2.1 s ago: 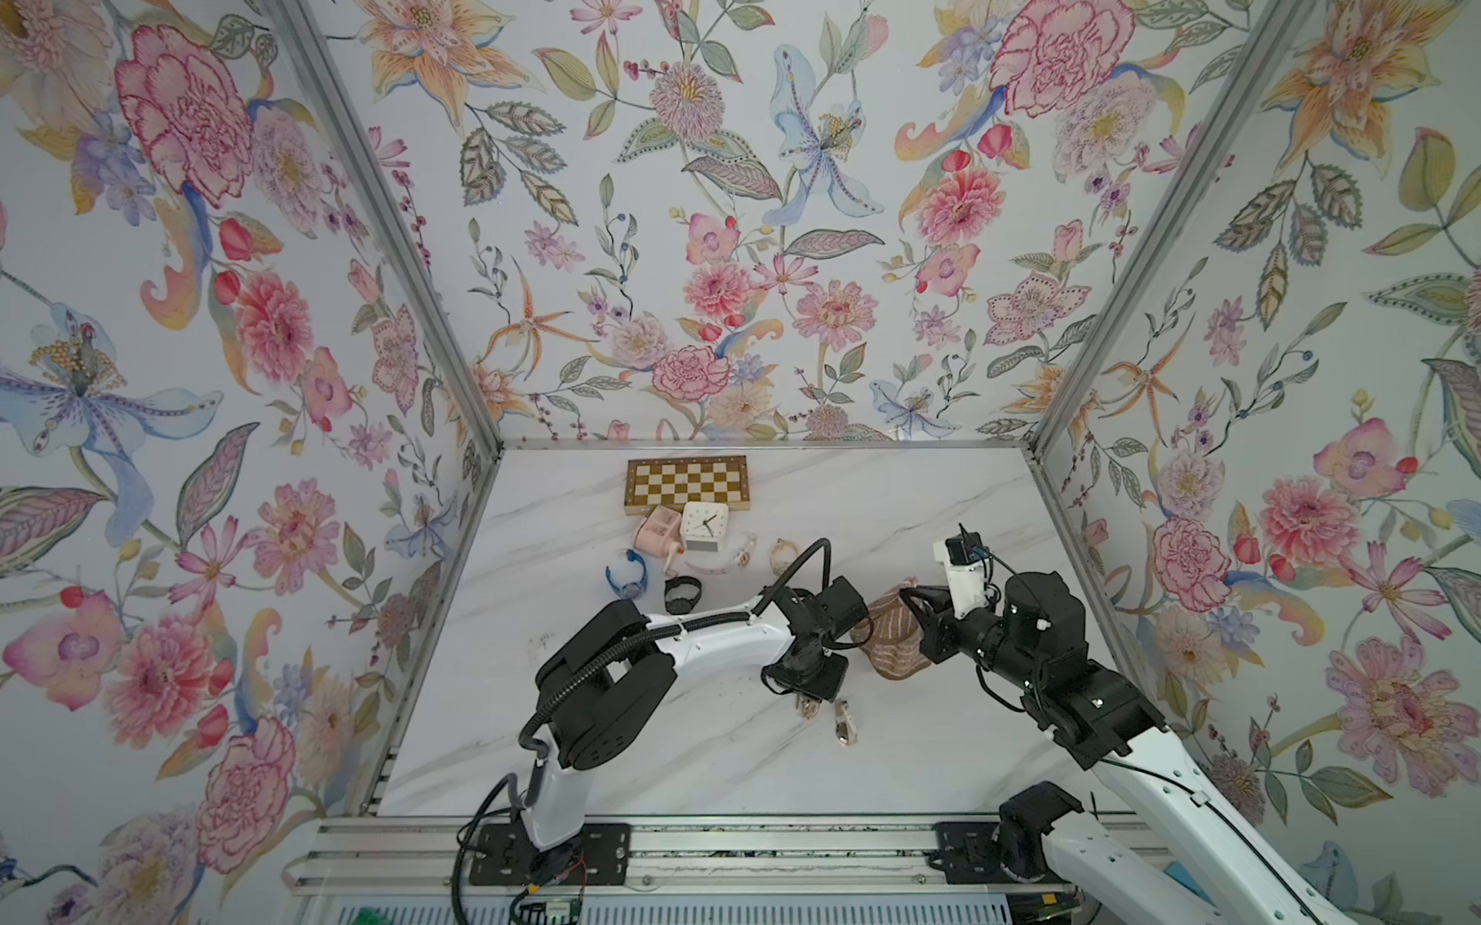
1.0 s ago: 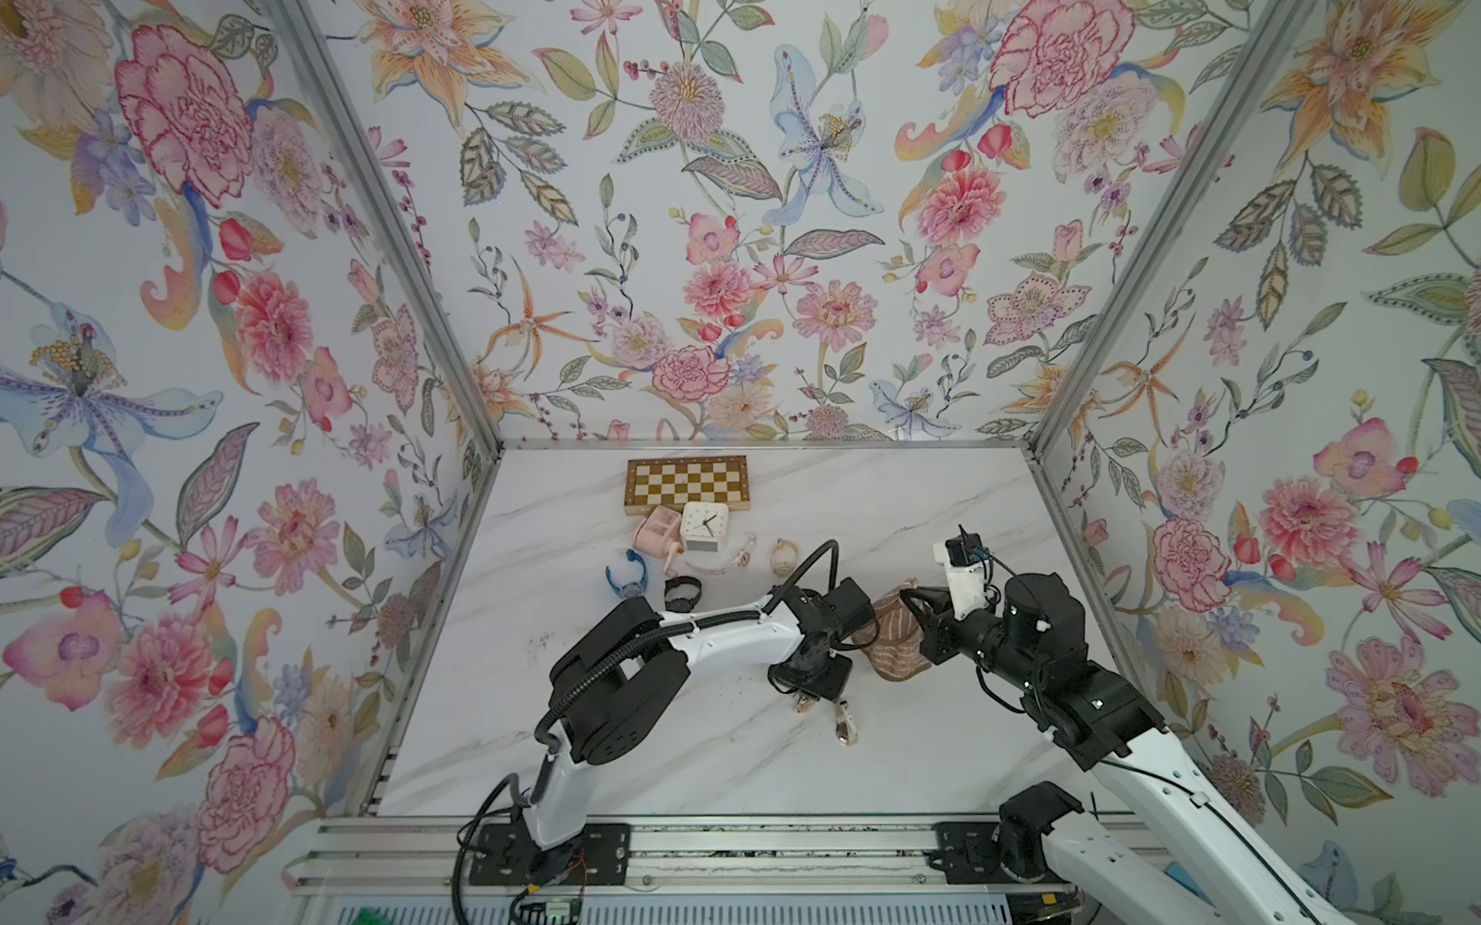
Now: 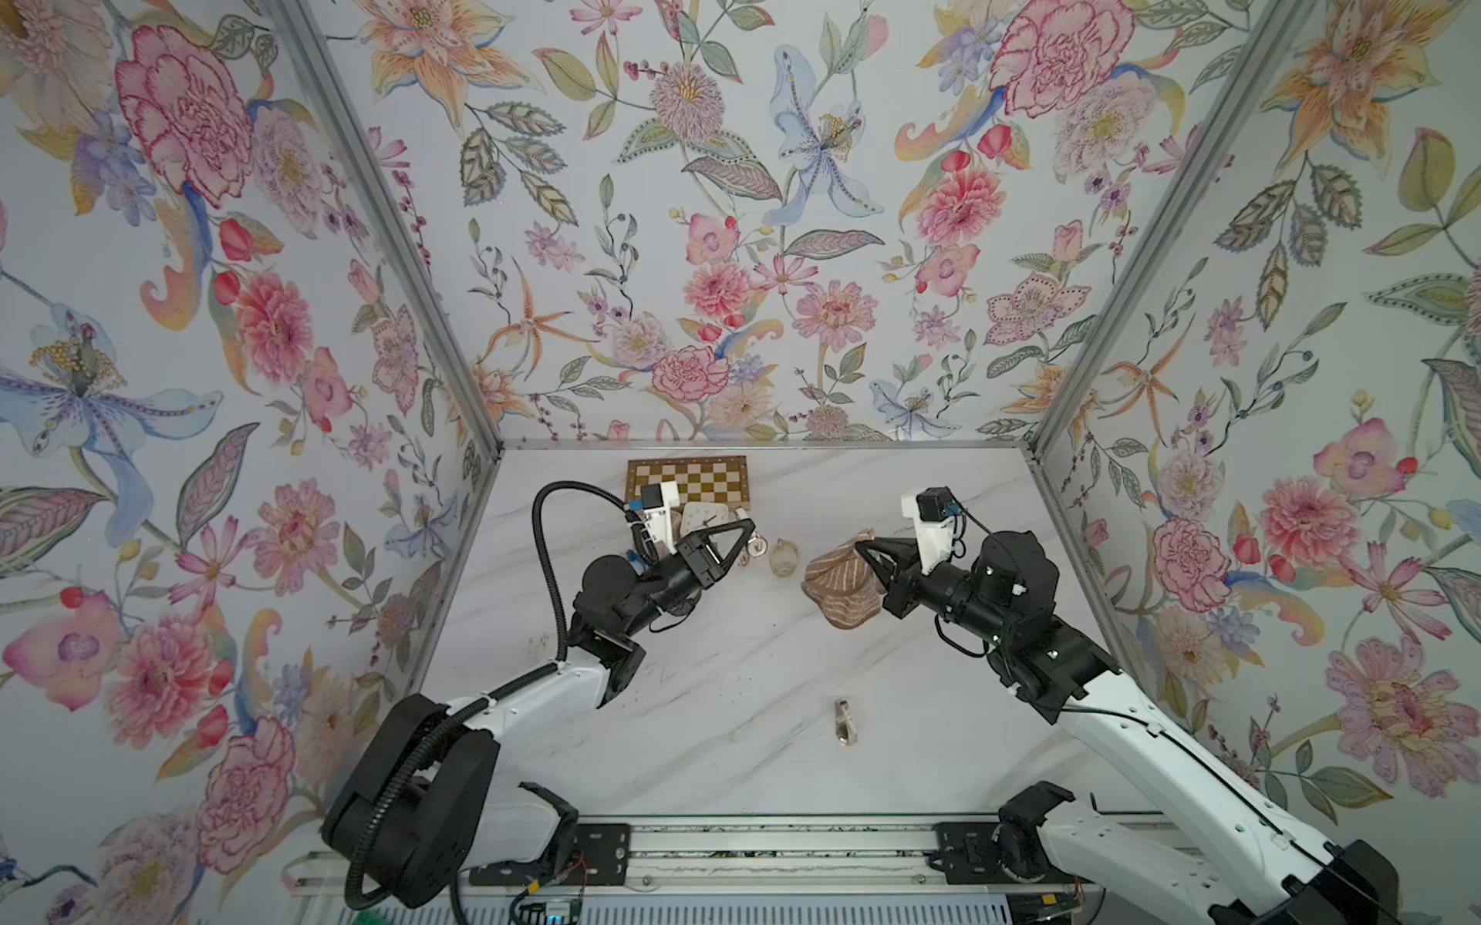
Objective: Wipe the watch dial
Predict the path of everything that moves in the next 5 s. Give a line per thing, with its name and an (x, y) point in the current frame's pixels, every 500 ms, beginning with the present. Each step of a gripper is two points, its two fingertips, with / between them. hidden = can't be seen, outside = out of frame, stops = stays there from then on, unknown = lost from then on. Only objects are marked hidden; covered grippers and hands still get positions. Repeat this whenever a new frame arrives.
brown striped cloth: (845, 583) (819, 608) (789, 631) (774, 635) (762, 633) (761, 625) (770, 622) (783, 626) (764, 616) (778, 606) (779, 608)
robot's left gripper: (752, 524)/(752, 524) (765, 538)/(765, 538) (771, 541)/(771, 541) (772, 544)/(772, 545) (773, 549)/(773, 549) (777, 554)/(778, 555) (777, 554)/(777, 554) (756, 531)/(756, 531) (767, 535)/(768, 535) stops
robot's right gripper: (859, 543)/(859, 543) (827, 565)/(827, 565) (793, 592)/(793, 591) (776, 595)/(776, 595) (767, 591)/(767, 591) (765, 582)/(765, 582) (782, 568)/(782, 568) (786, 582)/(786, 582) (762, 574)/(762, 573) (778, 563)/(778, 563) (779, 562)/(779, 562)

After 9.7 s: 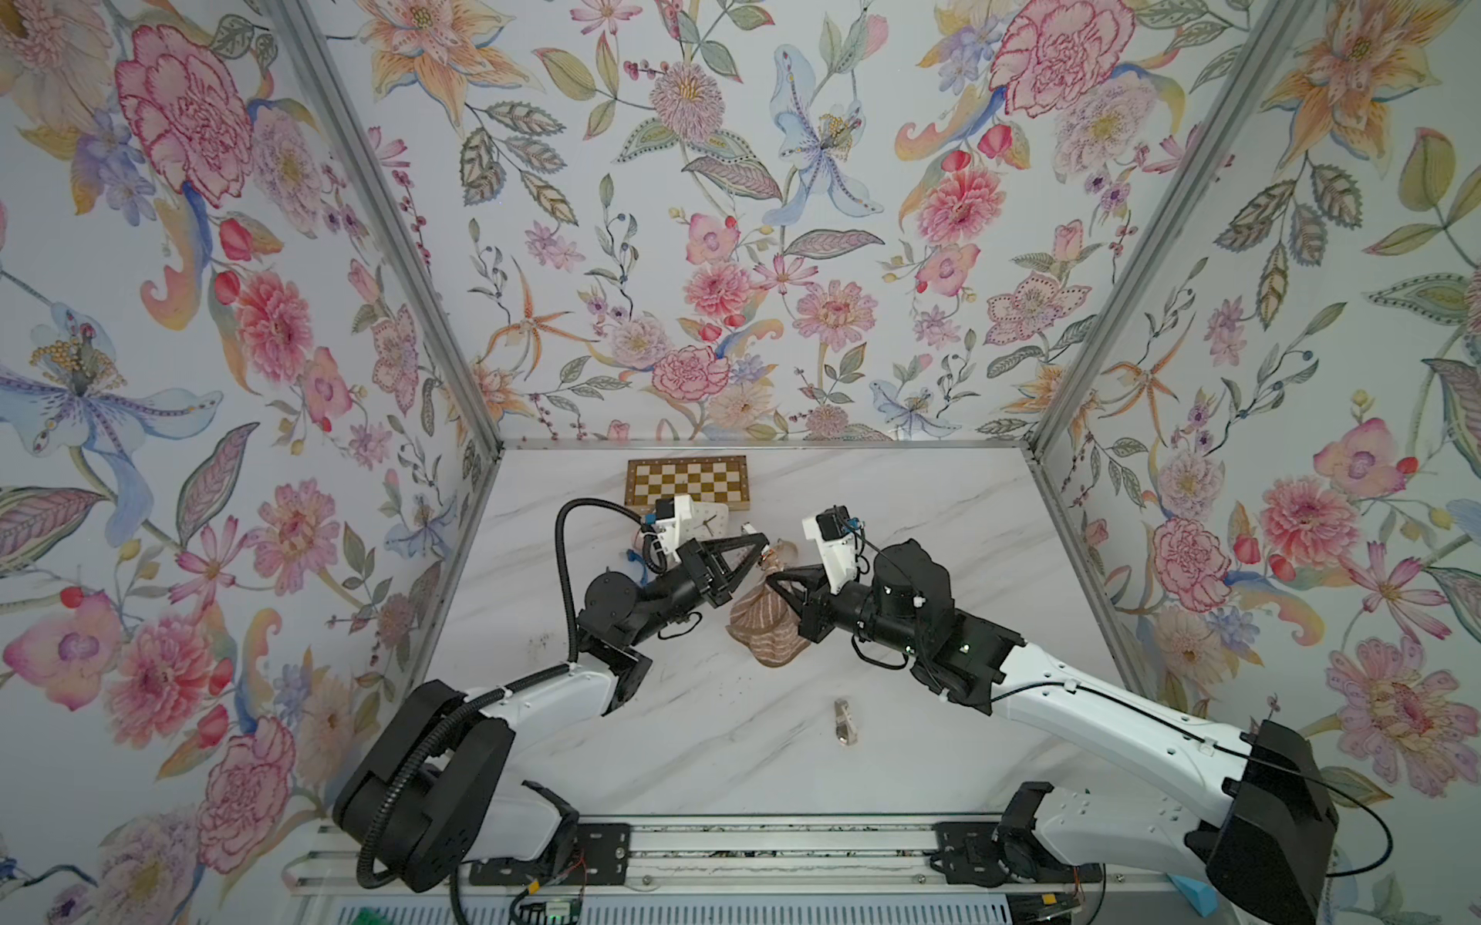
brown striped cloth: (771, 620) (759, 613) (761, 617) (771, 622) (774, 624) (772, 617) (761, 611) (765, 609) (786, 630) (832, 612) (790, 613)
robot's right gripper: (770, 576)/(770, 576) (765, 569)/(765, 569) (768, 571)/(769, 571) (775, 575)/(775, 575) (774, 578)/(774, 577) (771, 567)/(771, 567) (756, 571)/(756, 571) (759, 571)/(759, 571) (782, 590)/(782, 590) (846, 565)/(846, 565) (793, 574)/(793, 573)

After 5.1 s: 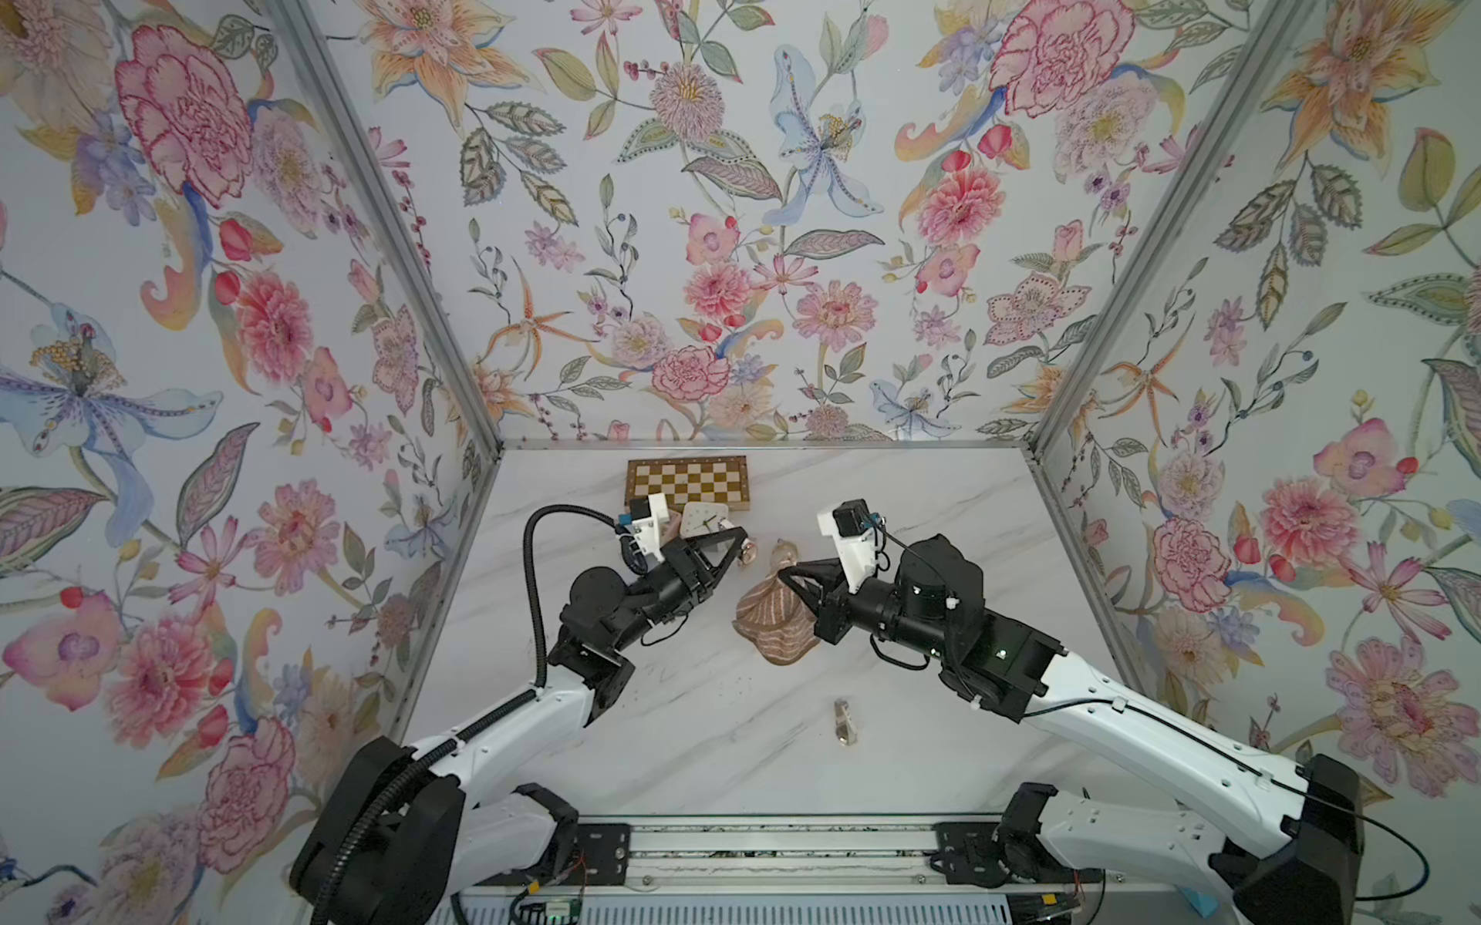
brown striped cloth: (778, 615) (760, 611) (798, 606) (871, 593) (877, 599) (880, 603) stops
rose gold watch: (747, 550) (752, 553) (764, 558) (782, 569) hidden hidden hidden hidden hidden hidden (755, 599)
robot's left gripper: (745, 533)/(745, 533) (751, 537)/(751, 537) (756, 537)/(756, 537) (782, 548)/(782, 548) (765, 588)/(766, 588) (760, 591)/(761, 591) (764, 583)/(764, 583) (763, 586)/(764, 586) stops
robot's right gripper: (782, 571)/(782, 571) (756, 563)/(756, 563) (820, 565)/(820, 565) (888, 550)/(888, 550) (893, 556)/(893, 556) (893, 557)/(893, 557) (895, 562)/(895, 562) stops

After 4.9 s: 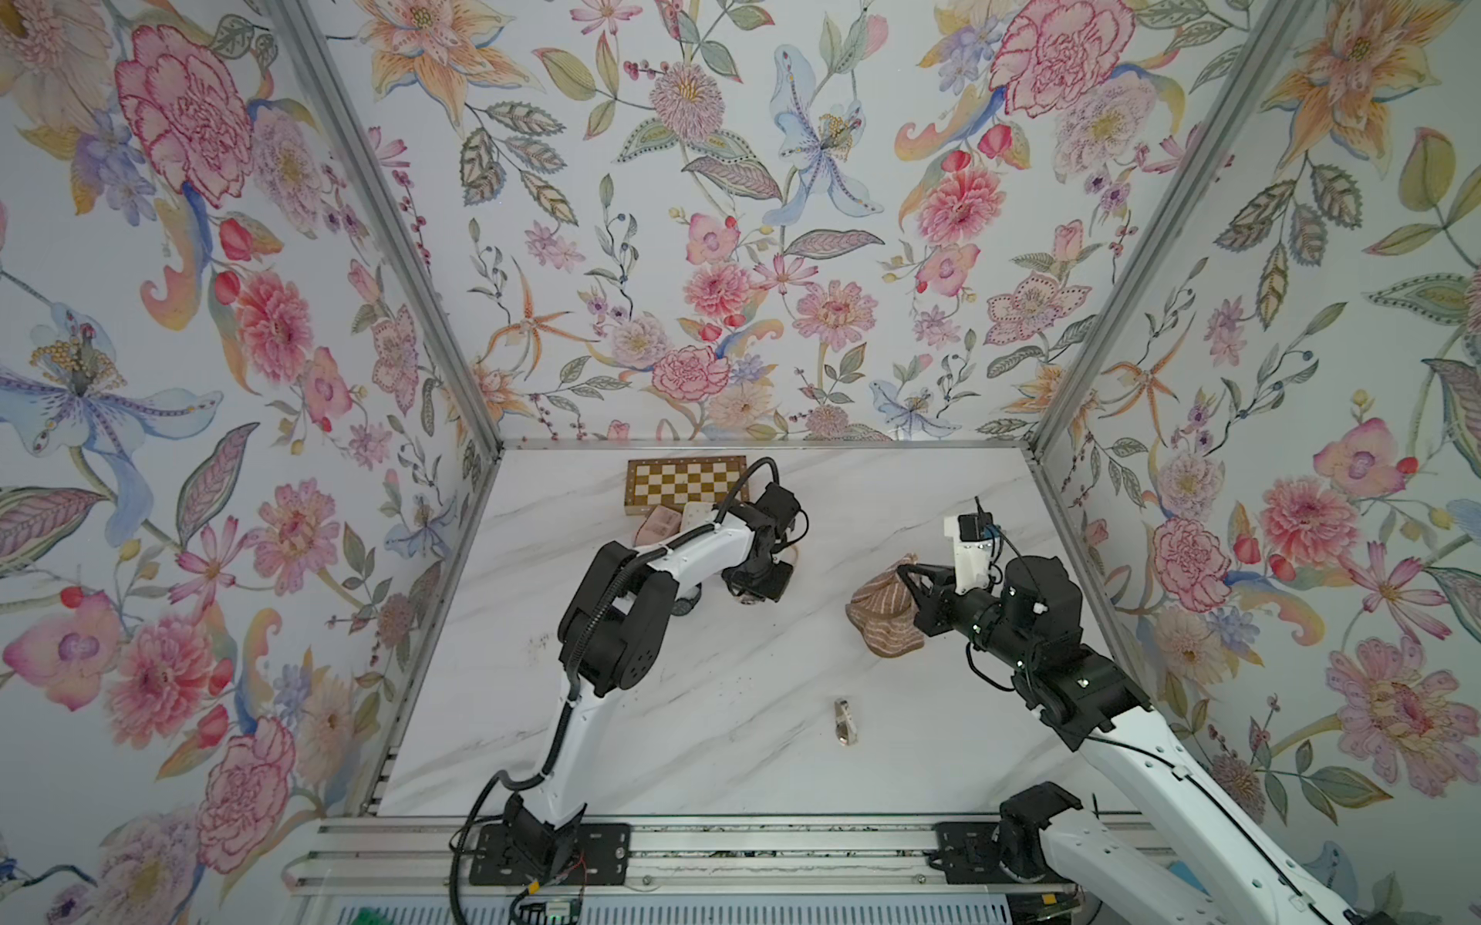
brown striped cloth: (886, 610) (886, 613) (884, 613) (884, 613) (884, 613) (893, 608) (901, 608) (906, 625) (909, 645) stops
robot's left gripper: (765, 594)/(768, 595) (766, 594)/(766, 594) (777, 604)/(778, 605) (781, 610)/(787, 612) (781, 582)/(799, 588) (771, 532)/(796, 542) (773, 624)/(796, 638) (797, 712)/(821, 730) (840, 732)/(865, 753) stops
robot's right gripper: (901, 567)/(901, 567) (899, 569)/(900, 569) (898, 570)/(898, 570) (900, 570)/(900, 570) (899, 570)/(899, 570) (910, 560)/(910, 560) (921, 563)/(921, 563) (922, 593)/(922, 593) (930, 604)/(930, 604) stops

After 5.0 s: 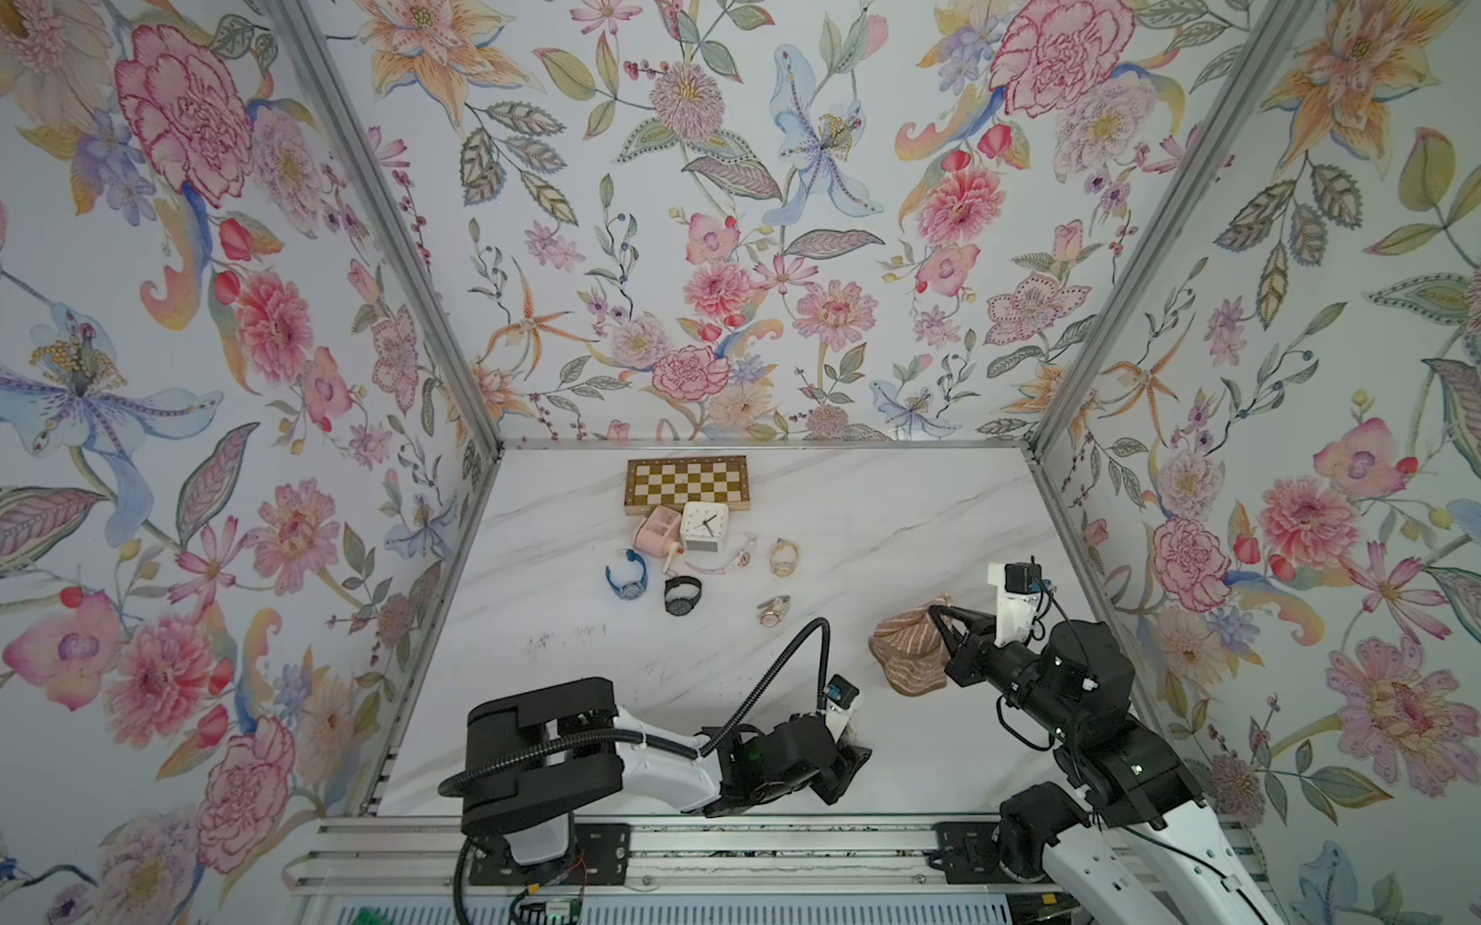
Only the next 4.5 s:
slim brownish metal watch: (842, 721) (842, 721) (842, 721) (842, 721) hidden hidden hidden (735, 688) (752, 673) (768, 658)
robot's left gripper: (846, 734)/(869, 753) (848, 734)/(870, 752) (852, 729)/(872, 744) (861, 735)/(864, 737) (854, 683)/(855, 683) (753, 702)/(753, 703) (734, 690)/(743, 699) (728, 690)/(737, 700) (721, 701)/(721, 702) (773, 670)/(774, 670)

